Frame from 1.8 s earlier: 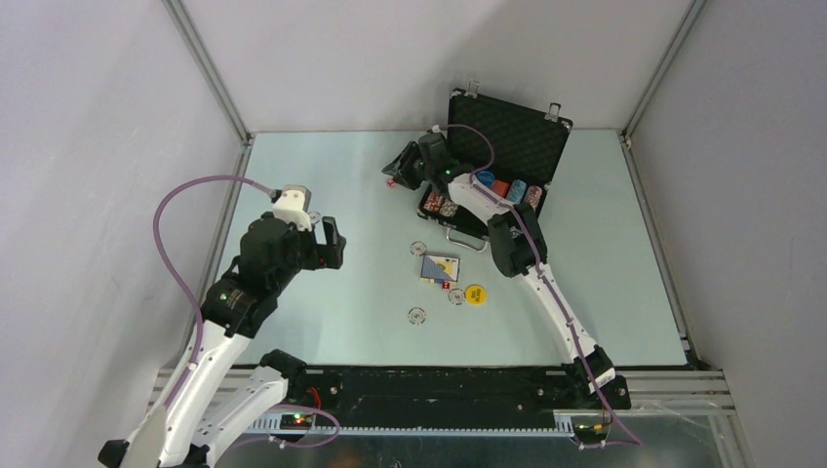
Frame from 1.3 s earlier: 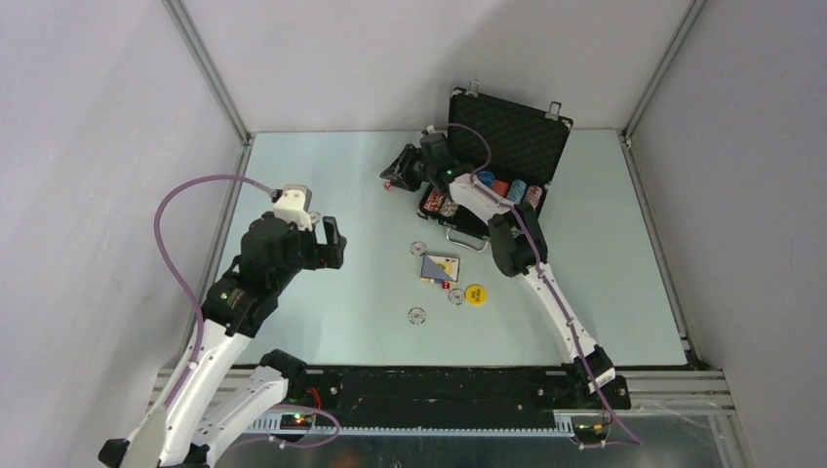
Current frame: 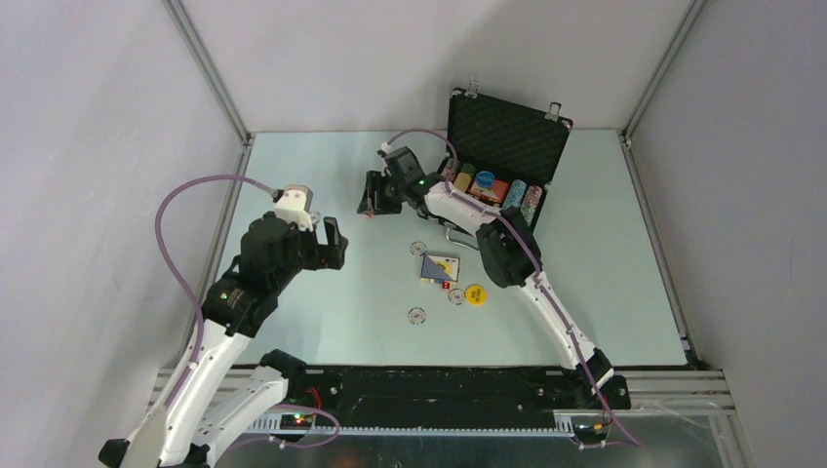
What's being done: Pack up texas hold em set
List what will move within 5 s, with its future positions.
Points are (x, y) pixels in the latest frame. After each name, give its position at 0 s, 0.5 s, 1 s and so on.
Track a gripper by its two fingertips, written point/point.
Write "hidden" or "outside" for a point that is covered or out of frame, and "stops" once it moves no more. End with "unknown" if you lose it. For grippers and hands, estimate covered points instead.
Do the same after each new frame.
red die: (370, 213) (368, 216) (370, 216) (370, 216) (369, 216) (371, 216) (388, 220) (402, 228) (403, 230) (404, 228) hidden
robot's right gripper: (359, 213)/(374, 214) (364, 217)/(379, 216) (366, 216)/(382, 214) (362, 214)/(377, 213) (364, 213)/(372, 213) (365, 213)/(371, 213) (385, 214)/(392, 214) (402, 226)/(411, 225) stops

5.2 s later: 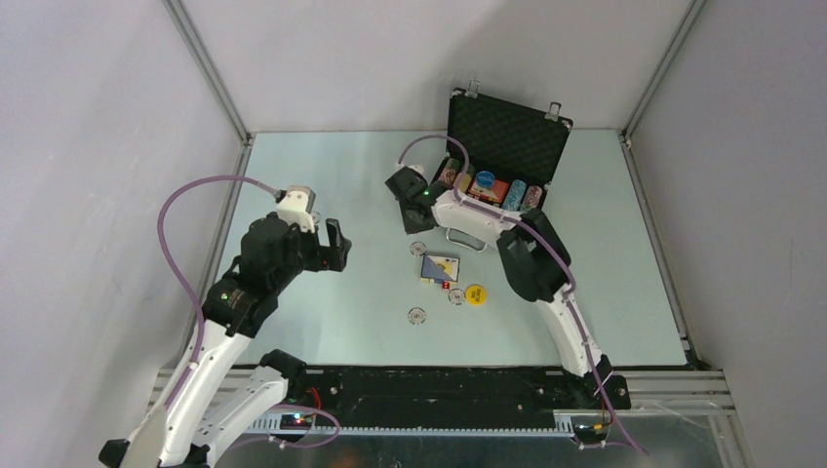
robot's right gripper: (414, 228)/(419, 227) (463, 194)/(468, 195) (479, 195)/(484, 196) (482, 191)/(486, 193) (483, 193)/(487, 194) (486, 193)/(490, 195) (483, 195)/(488, 197) (484, 196)/(488, 198) stops

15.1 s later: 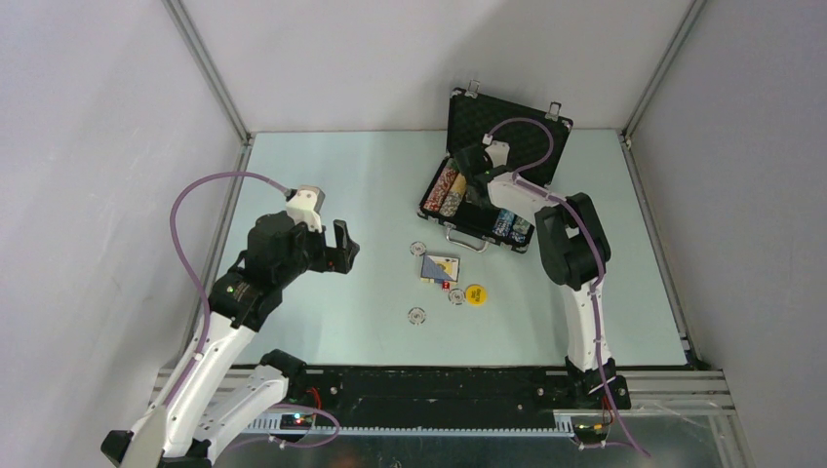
robot's right gripper: (482, 198)/(494, 201) (486, 199)/(489, 199) (486, 199)/(489, 200) (484, 199)/(487, 200) (484, 193)/(487, 194) (482, 194)/(493, 196) (485, 202)/(497, 203) (445, 221)/(463, 222) (439, 274)/(457, 273) (443, 280)/(457, 280) (441, 285)/(453, 285)

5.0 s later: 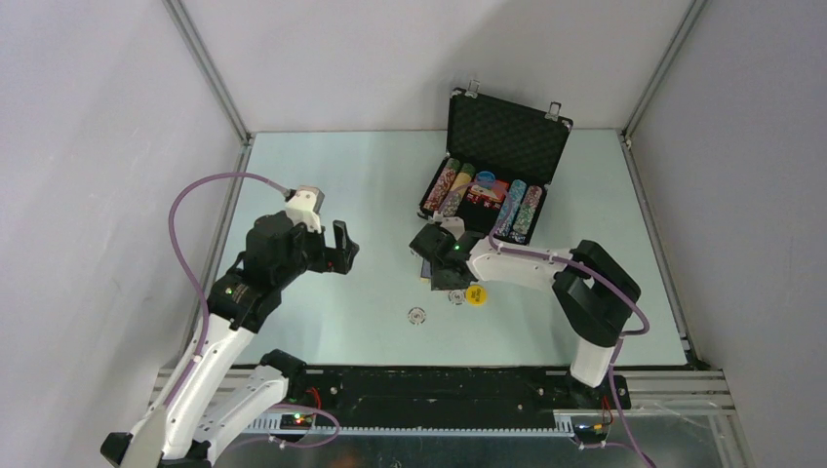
robot's right gripper: (441, 285)/(453, 285) (445, 286)/(450, 285) (448, 261)/(453, 260) (483, 199)/(488, 200) (488, 193)/(493, 193) (494, 195)/(499, 196) (492, 199)/(497, 200) (486, 202)/(491, 203) (482, 201)/(495, 202) (481, 198)/(501, 199) (473, 253)/(495, 254)

